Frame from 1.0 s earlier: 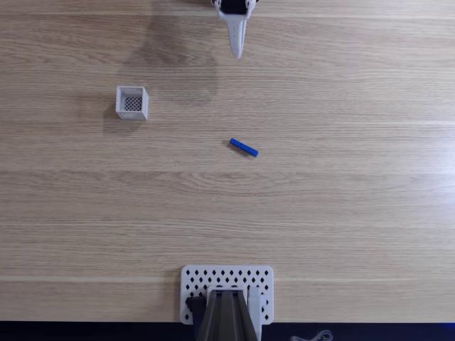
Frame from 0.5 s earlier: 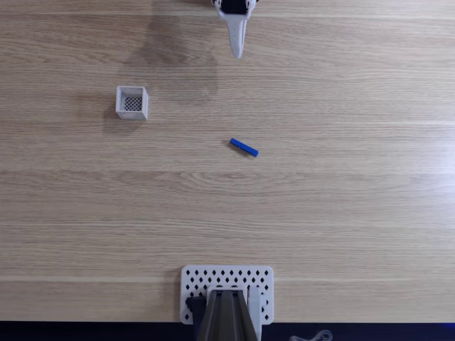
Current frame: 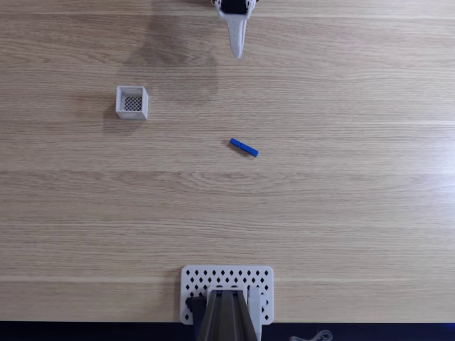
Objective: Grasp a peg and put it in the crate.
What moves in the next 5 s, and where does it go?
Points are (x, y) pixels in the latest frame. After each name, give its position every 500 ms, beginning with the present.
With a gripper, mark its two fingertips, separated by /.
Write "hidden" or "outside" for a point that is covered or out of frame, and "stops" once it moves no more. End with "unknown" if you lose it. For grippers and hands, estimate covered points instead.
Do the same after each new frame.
blue peg: (244, 148) (244, 148) (244, 148) (244, 148) (244, 148) (244, 148) (244, 148) (244, 148) (245, 144) (248, 139) (205, 106)
white robot gripper: (237, 57)/(237, 58) (237, 57)/(237, 58) (237, 57)/(237, 58) (237, 56)/(237, 58) (236, 58)/(236, 59) (239, 90)/(237, 93) (252, 121)/(247, 131) (252, 134)/(244, 153) (251, 136)/(243, 154) (252, 137)/(250, 145) (212, 101)/(215, 108)

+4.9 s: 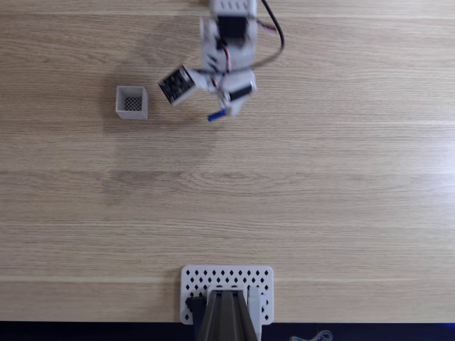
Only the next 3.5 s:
blue peg: (222, 113) (136, 79) (120, 88) (127, 97) (131, 103) stops
white robot gripper: (230, 107)/(233, 114) (139, 77)/(144, 83) (122, 85)/(128, 93) (125, 90)/(140, 103) (131, 92)/(145, 102) (168, 87)/(170, 88) (222, 70)/(222, 72) (238, 63)/(238, 65)

